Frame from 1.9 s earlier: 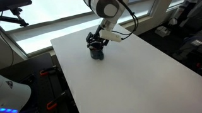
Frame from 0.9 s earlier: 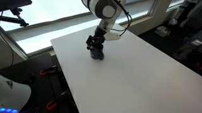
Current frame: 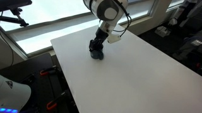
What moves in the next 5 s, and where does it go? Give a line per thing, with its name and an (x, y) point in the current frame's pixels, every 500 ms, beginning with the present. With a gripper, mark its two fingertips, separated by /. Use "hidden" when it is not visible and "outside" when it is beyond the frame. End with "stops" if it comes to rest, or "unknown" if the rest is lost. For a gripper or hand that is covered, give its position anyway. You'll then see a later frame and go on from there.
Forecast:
gripper: (94, 50)/(91, 51) (94, 50)/(91, 51) (94, 50)/(91, 51) (94, 49)/(91, 50) (94, 49)/(90, 49) (97, 47)/(89, 48) (98, 47)/(89, 48) (97, 45)/(90, 46) (100, 43)/(90, 44) (98, 44)/(89, 45) (96, 46)/(90, 47)

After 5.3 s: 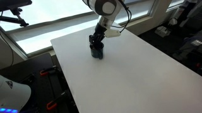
marker with orange cap: hidden (93, 48) (93, 48) (95, 48) (95, 48) hidden hidden hidden hidden (98, 43) (101, 35)
gripper: (94, 46)/(91, 47) (93, 47)/(93, 47) (95, 47)/(91, 48) (97, 45)/(90, 47) (97, 45)/(91, 48) (95, 47)/(91, 48) (93, 47)/(92, 48) (93, 47)/(92, 48) (94, 45)/(93, 46) (98, 41)/(96, 41) (102, 31)/(99, 31)

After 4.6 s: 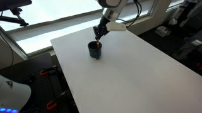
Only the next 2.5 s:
marker with orange cap: (98, 43) (102, 33) (104, 39) (105, 46) (107, 53) (109, 57)
gripper: (99, 39)/(97, 39) (103, 29)/(100, 29) (108, 33)/(105, 33) (109, 42)/(106, 42) (109, 49)/(106, 49) (111, 54)/(108, 53)

